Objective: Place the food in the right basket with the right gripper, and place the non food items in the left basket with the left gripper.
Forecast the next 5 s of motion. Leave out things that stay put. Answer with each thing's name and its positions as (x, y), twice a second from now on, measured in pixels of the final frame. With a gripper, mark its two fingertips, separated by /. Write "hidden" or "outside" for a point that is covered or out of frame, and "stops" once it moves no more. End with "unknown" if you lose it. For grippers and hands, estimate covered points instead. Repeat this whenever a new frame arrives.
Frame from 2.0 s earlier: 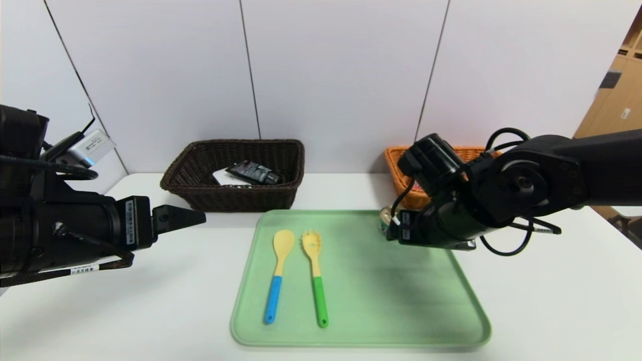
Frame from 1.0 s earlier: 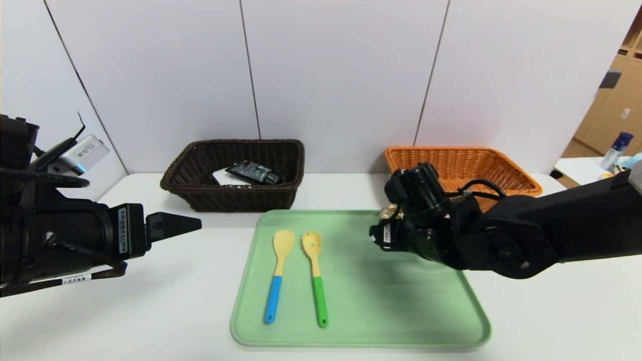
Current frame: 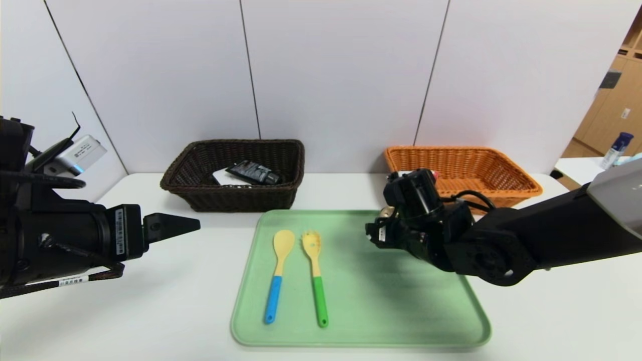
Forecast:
small gold tin can: (394, 220) (393, 218) (392, 218) (395, 211) (422, 172) (475, 136) (466, 171) (462, 186) stops
robot's left gripper: (137, 242)/(191, 227) (138, 243)/(191, 229) (138, 245)/(192, 230) (138, 247)/(192, 233) (138, 247)/(192, 232) (139, 247)/(193, 233) (142, 239)/(195, 225) (149, 207)/(198, 195) (183, 198)/(240, 182) (225, 273)/(293, 271) (243, 289)/(306, 290)
robot's right gripper: (373, 227)/(417, 227) (379, 224)/(411, 224) (383, 225)/(407, 224) (384, 228)/(410, 227) (414, 170)/(441, 170) (473, 139)/(499, 142) (465, 160)/(496, 164) (467, 153)/(508, 158) (471, 192)/(526, 200) (473, 223)/(534, 230) (474, 225)/(535, 231)

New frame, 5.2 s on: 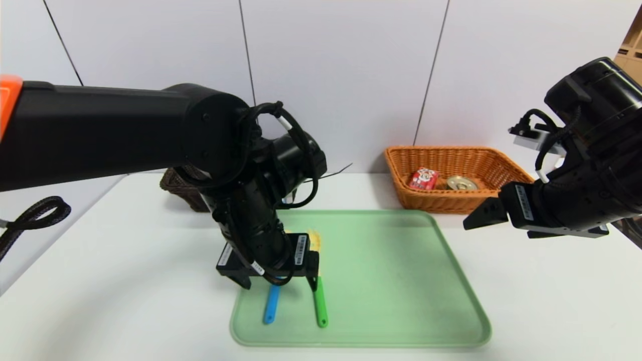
green-handled wooden pasta fork: (316, 277) (316, 277) (316, 277) (316, 277) (316, 277) (316, 277) (317, 279) (335, 270) (342, 195) (281, 125) (239, 140)
robot's left gripper: (249, 284)/(310, 285) (283, 272)/(342, 266) (293, 282)/(349, 277) (293, 284)/(348, 282) (293, 285)/(347, 286) (296, 287)/(344, 288) (310, 287)/(328, 289) (328, 287)/(332, 288) (365, 210)/(370, 208) (277, 123)/(279, 120) (243, 145)/(245, 143)
robot's right gripper: (475, 228)/(536, 234) (478, 239)/(540, 245) (479, 245)/(541, 251) (479, 248)/(542, 254) (481, 250)/(544, 255) (478, 251)/(540, 255) (472, 248)/(532, 252) (473, 251)/(533, 254) (474, 257)/(535, 259) (476, 263)/(537, 264) (477, 265)/(538, 266)

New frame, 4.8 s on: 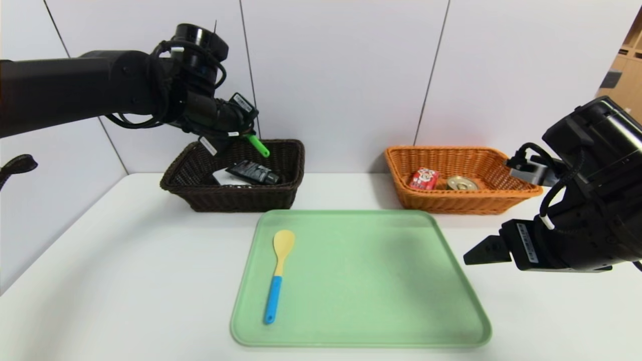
green-handled wooden pasta fork: (241, 130) (237, 155) (233, 162) (232, 161) (232, 161) hidden (232, 161) hidden hidden hidden hidden
robot's left gripper: (251, 136)/(253, 133) (234, 158)/(239, 152) (224, 168)/(243, 147) (211, 161)/(248, 138) (221, 222)/(279, 213) (246, 246)/(304, 247) (253, 262)/(309, 265) (257, 273)/(312, 272) (259, 281)/(314, 278) (258, 282)/(312, 280) (266, 280)/(299, 278)
robot's right gripper: (476, 263)/(537, 265) (477, 266)/(539, 268) (479, 261)/(541, 262) (473, 243)/(535, 245) (473, 253)/(535, 254) (473, 254)/(535, 255) (473, 254)/(534, 255) (472, 254)/(534, 255) (473, 256)/(534, 256) (475, 257)/(537, 258) (478, 260)/(541, 260)

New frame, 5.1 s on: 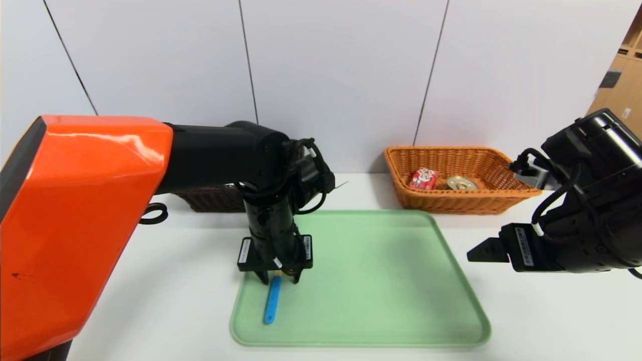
blue-handled wooden spoon: (278, 275) (285, 272) (283, 206) (261, 117) hidden hidden hidden hidden hidden hidden hidden
robot's left gripper: (270, 280)/(296, 279) (283, 277)/(286, 276) (325, 245)/(329, 244) (279, 106)/(280, 103) (249, 131)/(250, 129) (239, 155)/(251, 134) (217, 124)/(238, 91) (100, 119)/(162, 112) outside outside outside
robot's right gripper: (479, 260)/(541, 260) (481, 261)/(544, 261) (481, 262)/(543, 262) (479, 262)/(542, 262) (478, 260)/(541, 260) (478, 258)/(541, 258) (481, 256)/(544, 257) (489, 221)/(550, 220) (613, 182)/outside outside outside

